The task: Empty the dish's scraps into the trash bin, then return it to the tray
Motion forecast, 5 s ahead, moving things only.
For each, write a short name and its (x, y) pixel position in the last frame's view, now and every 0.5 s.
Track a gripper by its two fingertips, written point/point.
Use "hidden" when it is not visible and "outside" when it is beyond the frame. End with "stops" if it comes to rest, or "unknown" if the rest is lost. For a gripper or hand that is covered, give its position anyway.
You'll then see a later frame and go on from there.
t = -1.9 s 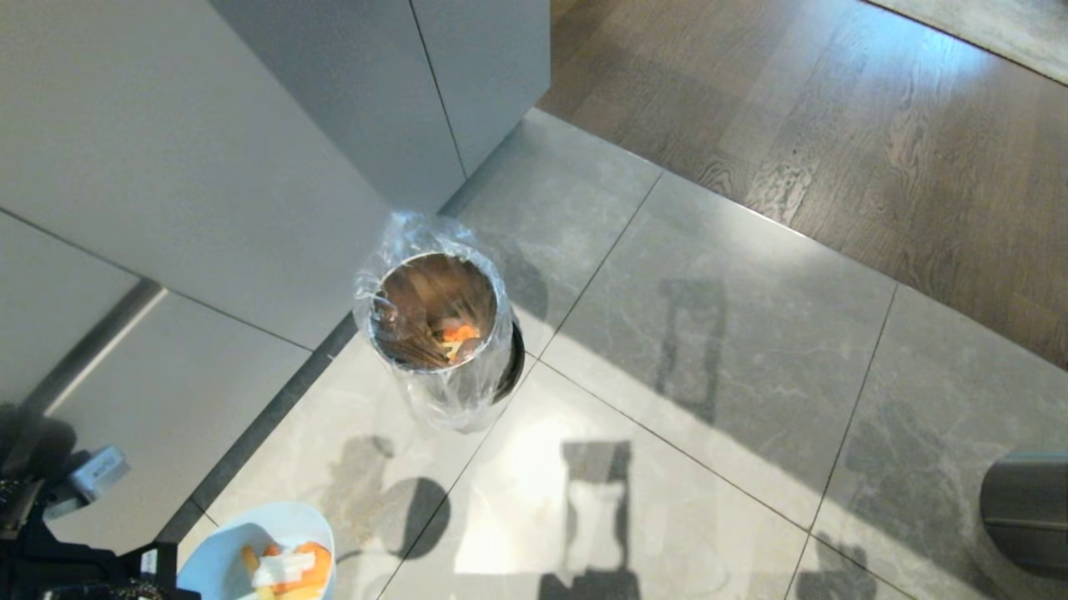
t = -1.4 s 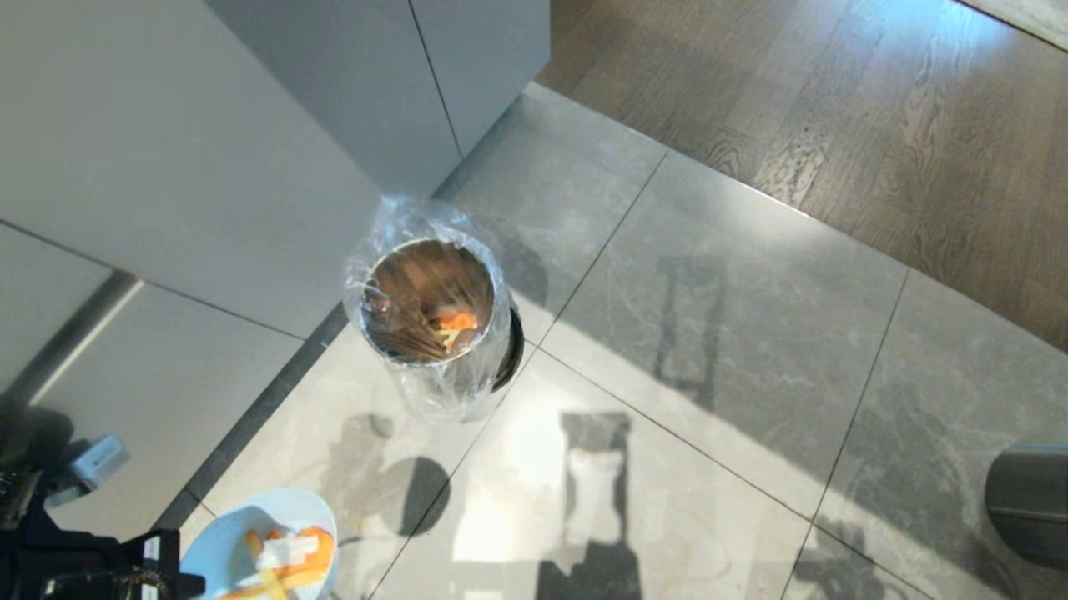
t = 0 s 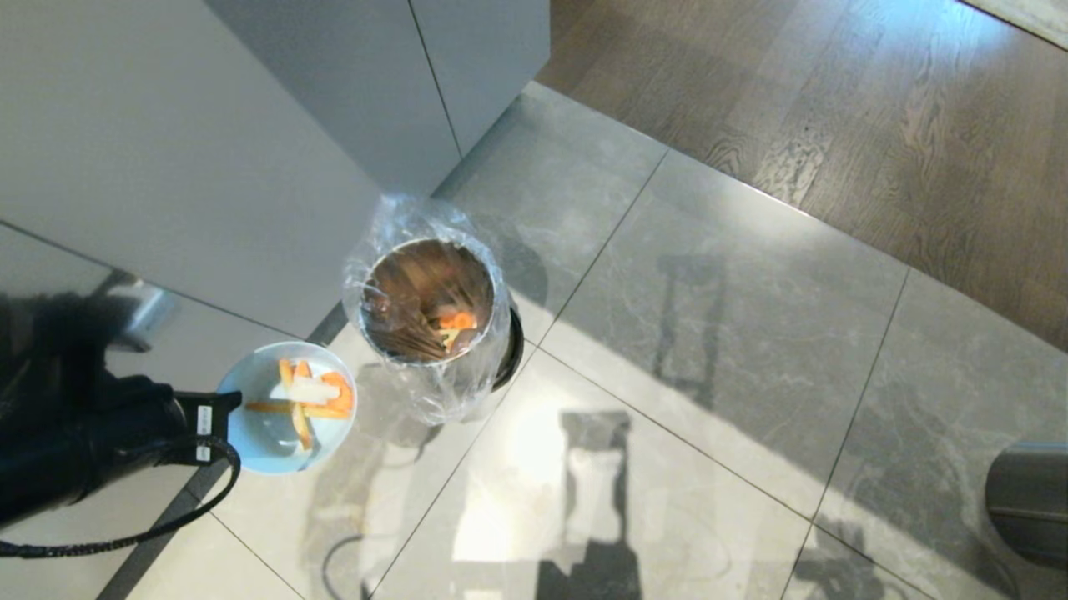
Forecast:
light blue bowl: (285, 408) (265, 362) (288, 307) (323, 291) (347, 284) (356, 286) (363, 289) (370, 291) (355, 255) stops
orange and white food scraps: (304, 398) (282, 355) (305, 302) (343, 286) (364, 281) (373, 284) (380, 288) (387, 293) (374, 272) hidden hidden
robot's left gripper: (237, 402)/(239, 402) (212, 347)/(214, 348) (241, 282)/(244, 283) (284, 265)/(287, 266) (313, 258)/(315, 259) (314, 243)/(316, 245) (339, 235)/(341, 237) (362, 257)/(363, 259) (355, 218)/(356, 220) stops

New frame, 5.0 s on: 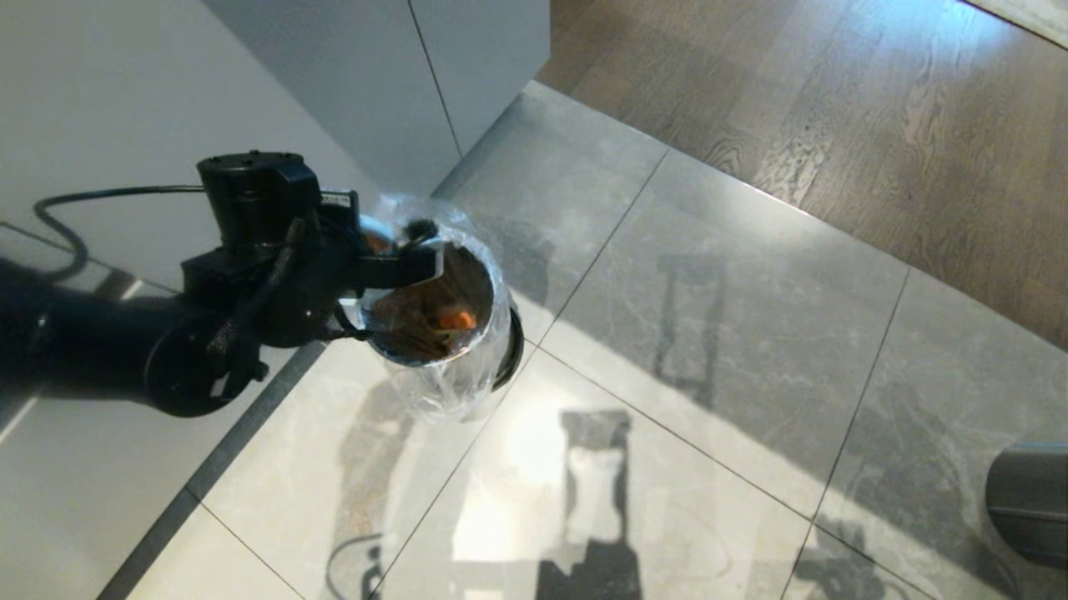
light blue bowl: (362, 260) (375, 249) (390, 238) (397, 243) (390, 235) (396, 223) (389, 215) (386, 199) (384, 169) (361, 149) (349, 137)
orange and white food scraps: hidden hidden hidden (430, 254) (427, 250) (436, 248) hidden hidden (451, 333) stops
robot's left gripper: (359, 222)/(359, 224) (382, 211)/(382, 213) (407, 189)/(407, 191) (415, 219)/(415, 221) (409, 199)/(409, 201) (426, 196)/(425, 198) (424, 200)/(423, 202) (429, 188)/(427, 190) (433, 163)/(431, 164) (413, 140)/(412, 142) (403, 125)/(401, 127)

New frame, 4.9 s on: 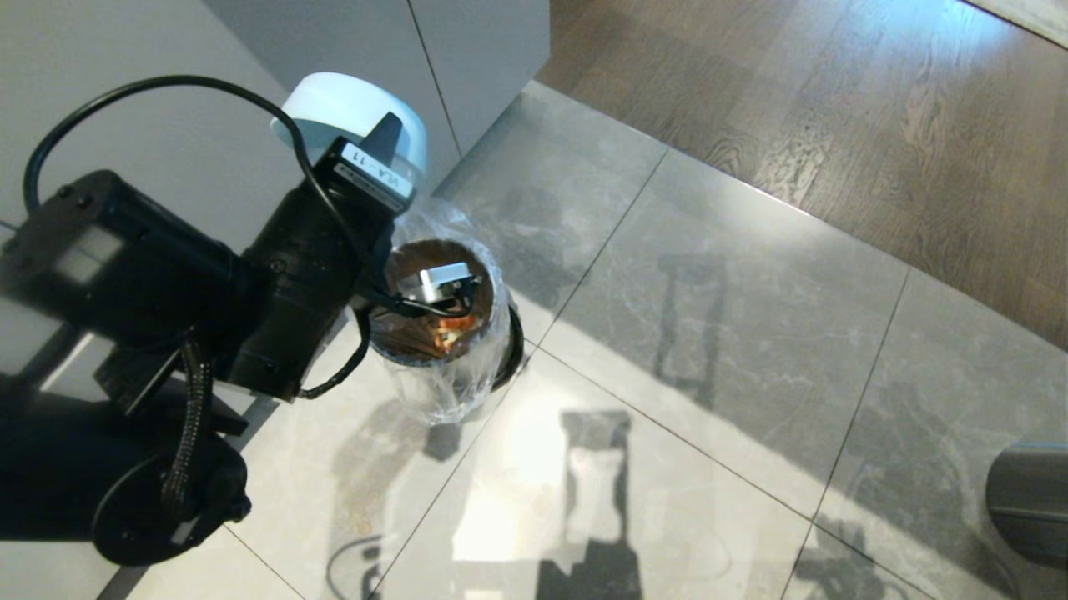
light blue bowl: (349, 135) (339, 168) (330, 234) (342, 306) (300, 333) (248, 380) (199, 464) (148, 552) (154, 592) (163, 596) (147, 595)
robot's left gripper: (404, 126)/(402, 128) (387, 137)/(386, 139) (371, 218)/(370, 220) (346, 278)/(347, 281) (271, 285)/(273, 287) (209, 348)/(212, 349) (122, 443)/(126, 443) (69, 564)/(73, 564) outside outside outside

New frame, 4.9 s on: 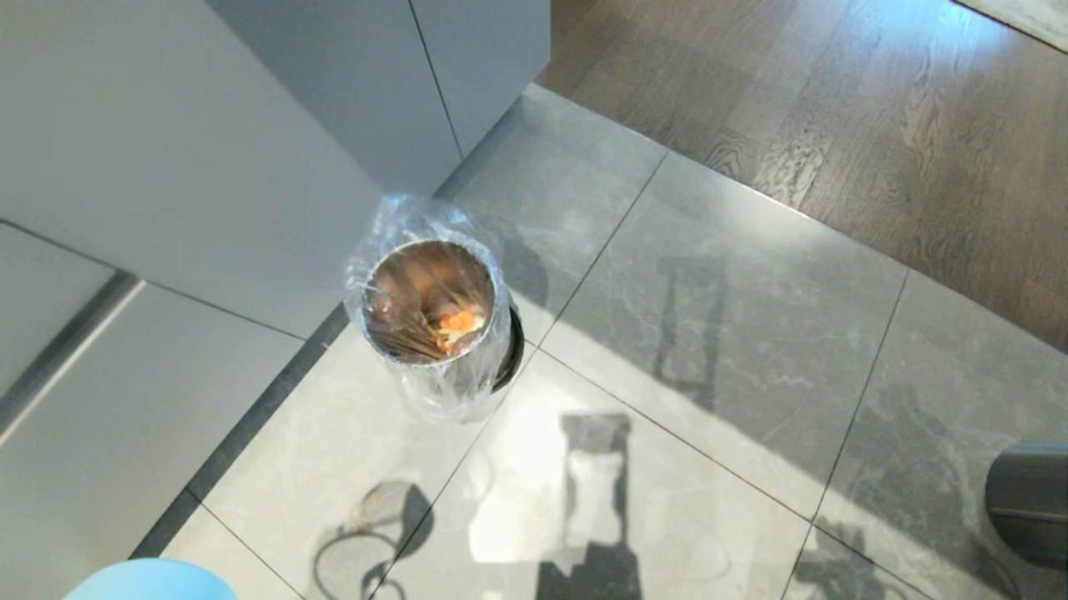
orange and white food scraps: (456, 325) (456, 325) (456, 325) (456, 325) (459, 339) (464, 361) (466, 385) (470, 407) hidden hidden hidden

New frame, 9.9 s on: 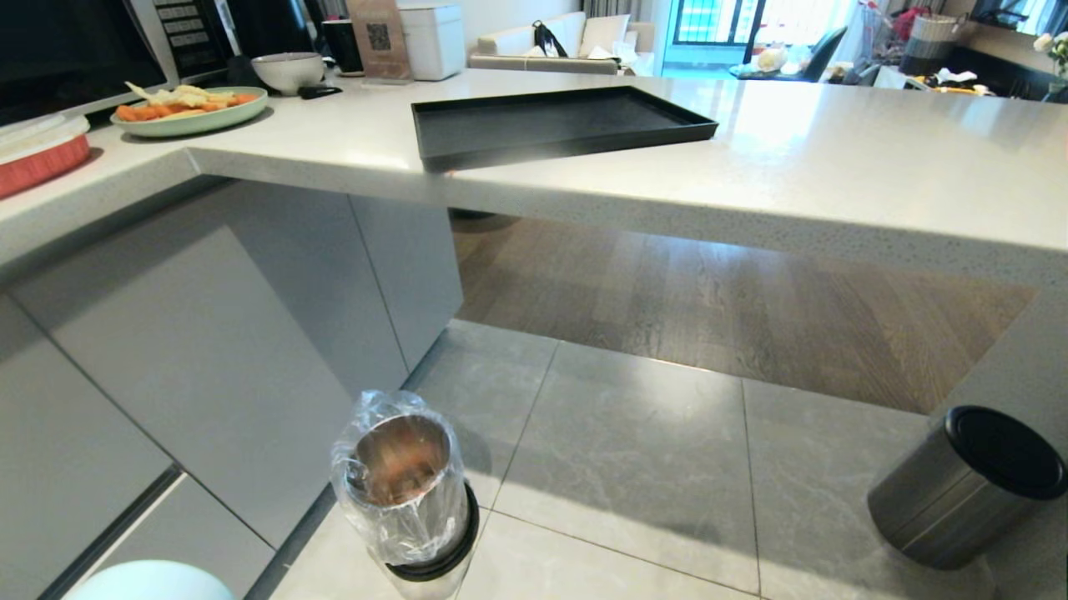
orange and white food scraps: hidden hidden (406, 518) (401, 547) (397, 572) (397, 572) (397, 572) (397, 572) (398, 573) (406, 584) (417, 589)

